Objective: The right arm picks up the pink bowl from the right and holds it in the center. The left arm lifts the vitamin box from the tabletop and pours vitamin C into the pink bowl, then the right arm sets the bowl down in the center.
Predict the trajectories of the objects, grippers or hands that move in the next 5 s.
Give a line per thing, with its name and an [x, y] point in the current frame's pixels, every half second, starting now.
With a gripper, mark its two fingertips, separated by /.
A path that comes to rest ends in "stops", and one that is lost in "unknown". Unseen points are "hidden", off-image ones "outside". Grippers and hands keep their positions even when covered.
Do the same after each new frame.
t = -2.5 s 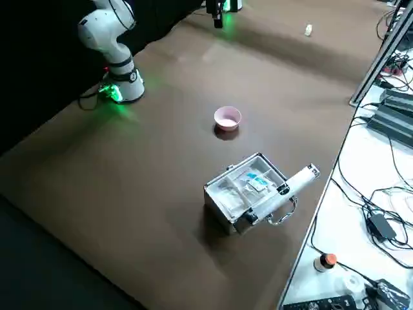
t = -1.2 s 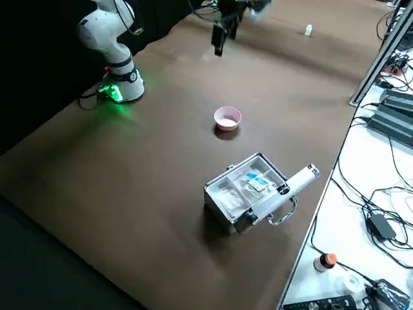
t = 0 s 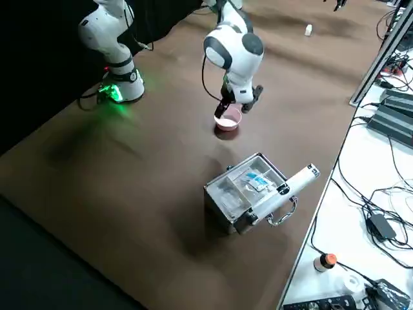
pink bowl: [228, 119] [228, 119] [228, 119] [227, 118] [226, 117] [239, 98] [258, 72] [269, 53] [274, 37] [277, 30] [279, 30]
small white vitamin bottle: [308, 30] [308, 30] [308, 30] [308, 30] [308, 30] [308, 29] [307, 29] [310, 29] [314, 29] [318, 25] [322, 18]
robot's left gripper: outside/[339, 4] [323, 9]/[335, 16] [311, 19]/[324, 22] [307, 21]/[320, 25] [304, 24]/[317, 28] [303, 25]/[315, 30] [304, 26]/[313, 30] [306, 28]/[311, 30] [312, 28]/[317, 29] [320, 28]/[325, 29] [324, 23]/[329, 24]
robot's right gripper: [220, 115]/[229, 102] [219, 128]/[226, 119] [218, 129]/[222, 124] [218, 128]/[221, 125] [219, 125]/[219, 124] [230, 109]/[231, 109] [246, 79]/[247, 79] [261, 45]/[261, 45] [264, 25]/[265, 25] [268, 26]/[268, 26] [270, 23]/[271, 23]

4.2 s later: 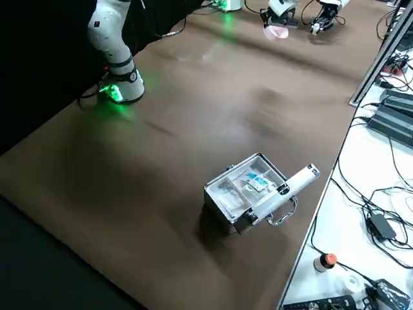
small white vitamin bottle: [316, 28] [320, 22] [322, 16] [314, 14] [310, 16] [305, 18] hidden hidden hidden hidden hidden
robot's left gripper: [315, 28]/[320, 29] [322, 27]/[327, 28] [322, 18]/[328, 19] [315, 16]/[321, 18] [310, 16]/[316, 18] [307, 21]/[313, 21] [303, 23]/[308, 24] [298, 20]/[302, 20] [294, 21]/[297, 21] [299, 17]/[300, 16] [299, 19]/[300, 18]

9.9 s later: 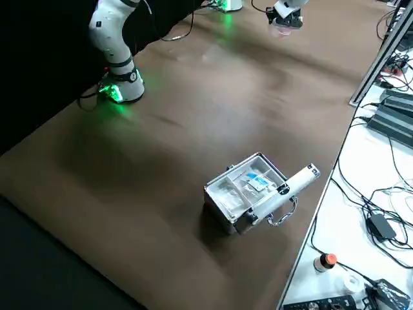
pink bowl: [280, 27] [280, 27] [280, 27] [280, 29] [280, 30] [280, 32] [281, 34] [280, 43] [280, 53] [280, 62] [280, 68]
small white vitamin bottle: hidden hidden [304, 13] [311, 10] [318, 8] [320, 13] [317, 23] [314, 27] [311, 30] hidden hidden
robot's left gripper: [301, 24]/[300, 23] [296, 20]/[299, 19] [300, 17]/[306, 16] [310, 8]/[317, 8] [318, 4]/[324, 6] [322, 10]/[327, 13] [316, 22]/[322, 24] [311, 28]/[316, 30] [309, 29]/[314, 31] [308, 28]/[317, 31] [315, 21]/[327, 27]
robot's right gripper: [270, 22]/[271, 22] [270, 22]/[271, 22] [270, 22]/[271, 22] [270, 22]/[271, 22] [270, 24]/[271, 24] [269, 29]/[270, 29] [269, 35]/[270, 35] [270, 40]/[270, 40] [274, 55]/[274, 55] [274, 74]/[274, 74] [275, 73]/[275, 73]

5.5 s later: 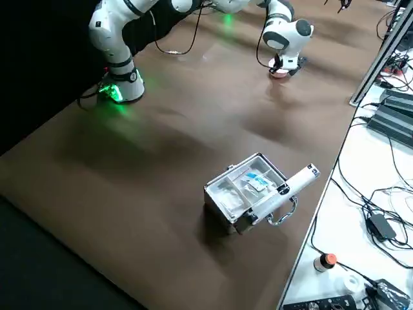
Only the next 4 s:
robot's left gripper: [329, 1]/[341, 8] outside outside outside outside stops
robot's right gripper: [273, 72]/[274, 72] [271, 74]/[276, 69] [271, 69]/[279, 61] [271, 61]/[281, 51] [263, 54]/[275, 41] [249, 48]/[265, 33] [238, 44]/[251, 29] [228, 41]/[242, 26] [227, 40]/[241, 25]

